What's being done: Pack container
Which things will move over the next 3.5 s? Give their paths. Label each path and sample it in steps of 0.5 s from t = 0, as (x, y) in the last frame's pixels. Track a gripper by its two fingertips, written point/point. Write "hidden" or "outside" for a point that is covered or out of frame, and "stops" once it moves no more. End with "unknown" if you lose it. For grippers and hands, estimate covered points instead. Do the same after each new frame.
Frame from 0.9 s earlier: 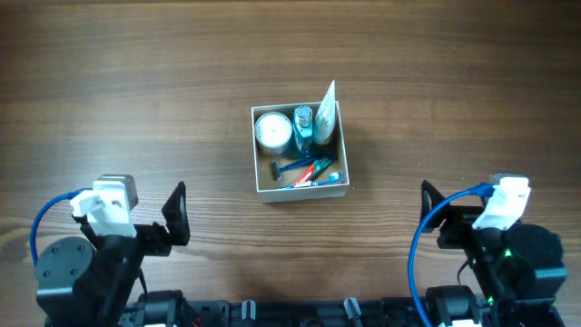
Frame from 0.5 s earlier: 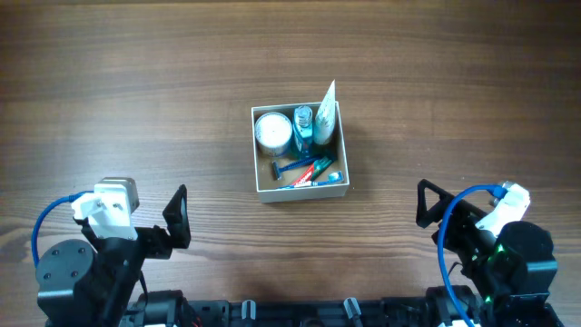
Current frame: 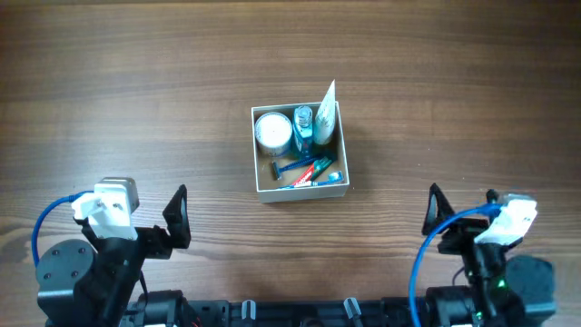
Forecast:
robot's left gripper: (124, 184)/(183, 187) (124, 184)/(183, 187) (124, 184)/(183, 187) (124, 184)/(183, 188) (146, 171)/(201, 179) (151, 168)/(203, 173) (155, 171)/(205, 177) (155, 171)/(205, 177)
robot's right gripper: (434, 186)/(485, 190) (414, 171)/(465, 165) (403, 176)/(453, 167) stops

